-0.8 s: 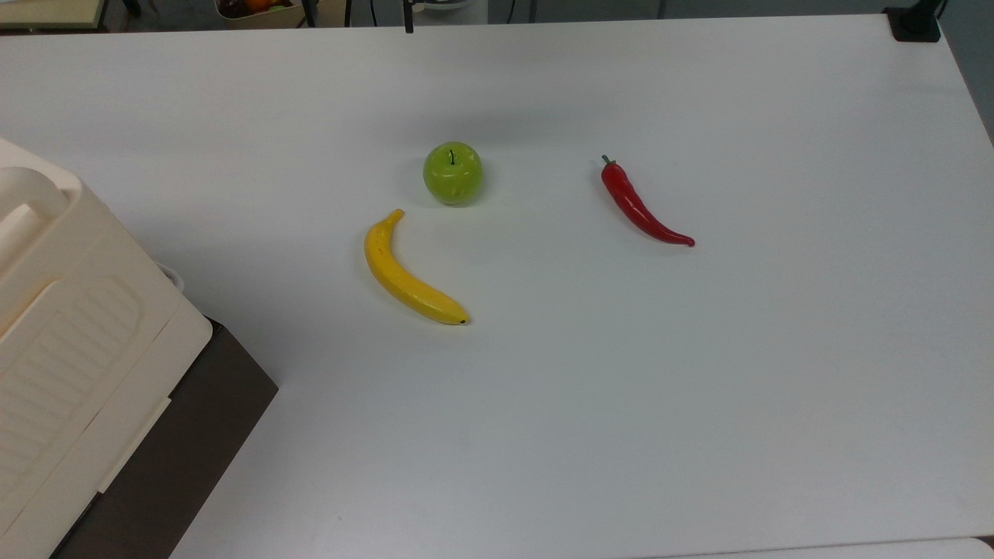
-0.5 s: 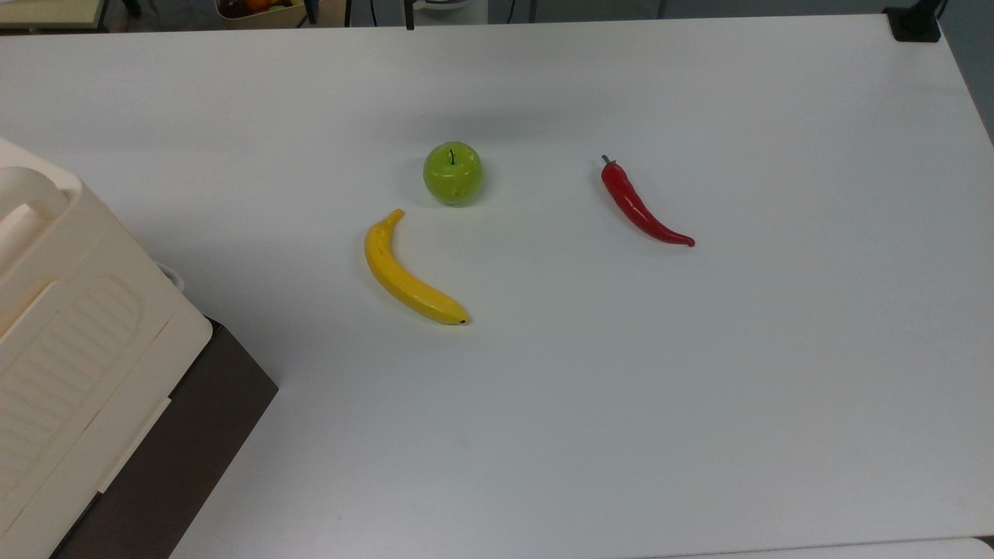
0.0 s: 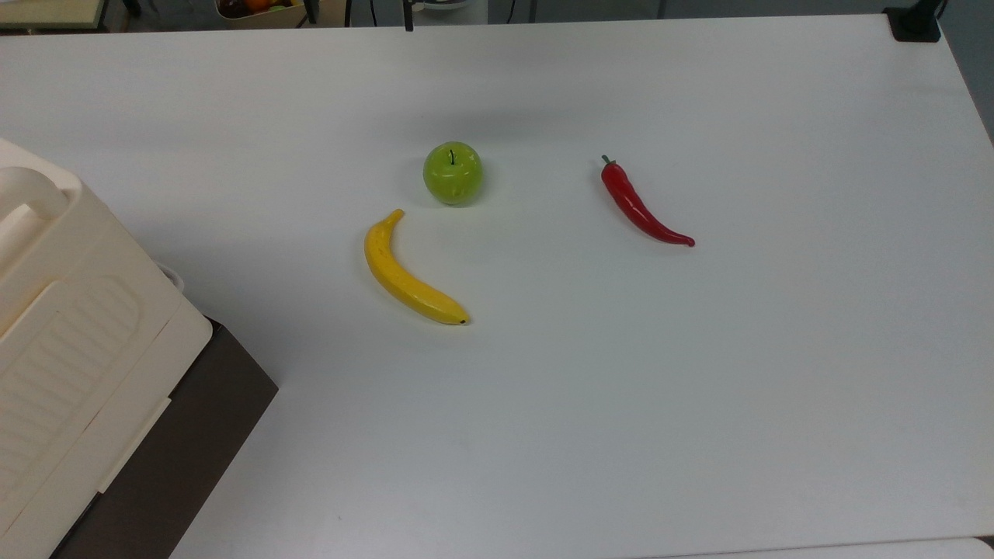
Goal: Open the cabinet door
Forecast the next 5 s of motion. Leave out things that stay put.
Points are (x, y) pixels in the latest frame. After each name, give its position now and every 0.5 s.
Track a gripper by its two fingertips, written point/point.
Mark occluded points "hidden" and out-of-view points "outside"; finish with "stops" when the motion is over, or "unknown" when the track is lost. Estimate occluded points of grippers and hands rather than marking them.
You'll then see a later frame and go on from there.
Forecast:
cream cabinet door with copper handle: hidden hidden hidden hidden hidden hidden hidden (74, 198) (79, 188) (82, 180) (85, 174)
gripper: (318, 21)/(404, 27) (261, 67)/(342, 93) (136, 134)/(213, 174) (95, 184)/(173, 229) (87, 198)/(156, 237) (105, 223)/(131, 238) (114, 227)/(127, 234) (132, 204)/(145, 211) (107, 142)/(175, 184) (39, 76)/(124, 123) (42, 139)/(132, 180)

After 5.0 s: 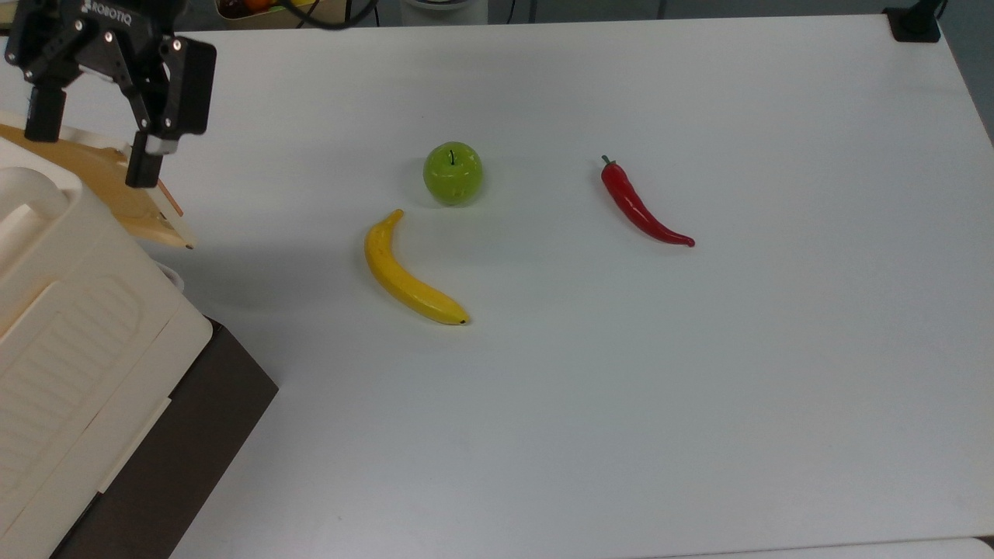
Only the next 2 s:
cream cabinet door with copper handle: (85, 174) (87, 169) (88, 138) (83, 94) (57, 53)
gripper: (43, 141)/(133, 182) (52, 155)/(140, 196) (55, 124)/(144, 170) (66, 83)/(161, 127) (73, 39)/(173, 73)

